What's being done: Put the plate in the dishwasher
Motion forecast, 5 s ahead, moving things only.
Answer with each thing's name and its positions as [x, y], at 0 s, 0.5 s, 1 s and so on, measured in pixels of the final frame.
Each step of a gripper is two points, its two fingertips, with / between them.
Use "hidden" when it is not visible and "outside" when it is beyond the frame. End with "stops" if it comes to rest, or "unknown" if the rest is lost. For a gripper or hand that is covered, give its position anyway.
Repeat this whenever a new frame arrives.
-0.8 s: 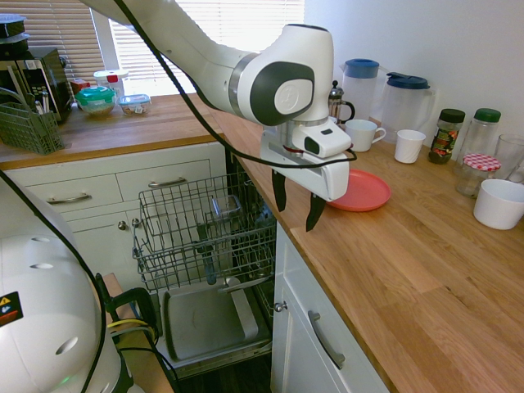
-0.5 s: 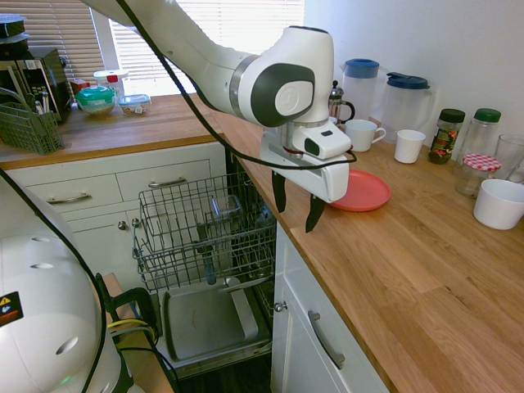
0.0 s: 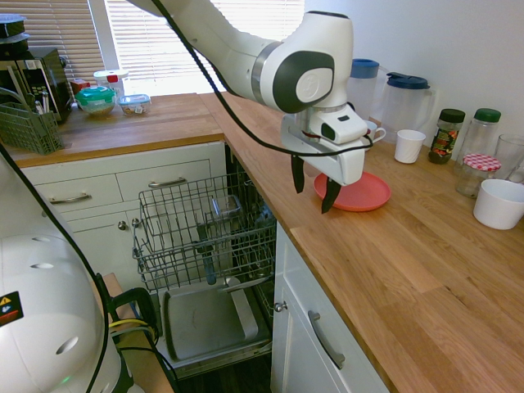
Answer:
red plate: [352, 190] [352, 190] [352, 190] [352, 190] [351, 189] [349, 180] [348, 169] [344, 157] [318, 136] [308, 130] [291, 124]
gripper: [324, 212]/[300, 193] [354, 200]/[335, 180] [376, 214]/[361, 192] [376, 216]/[362, 193] [373, 214]/[363, 196] [373, 212]/[368, 204] [373, 204]/[373, 203] [372, 159]/[372, 159] [333, 125]/[333, 125] [325, 118]/[325, 118] [283, 96]/[283, 96]

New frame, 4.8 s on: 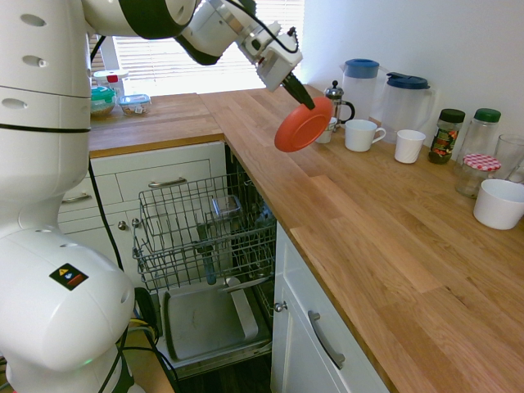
red plate: [304, 124] [272, 124] [240, 124] [210, 126] [196, 145] [189, 169] [191, 189] [192, 200] [186, 201] [185, 208] [183, 210]
gripper: [309, 105]/[309, 105] [253, 85]/[253, 85] [227, 87]/[227, 87] [210, 97]/[210, 97] [196, 116]/[196, 116] [188, 143]/[188, 143] [191, 162]/[191, 162] [193, 172]/[193, 172] [185, 173]/[185, 173] [181, 183]/[181, 183] [181, 185]/[181, 185]

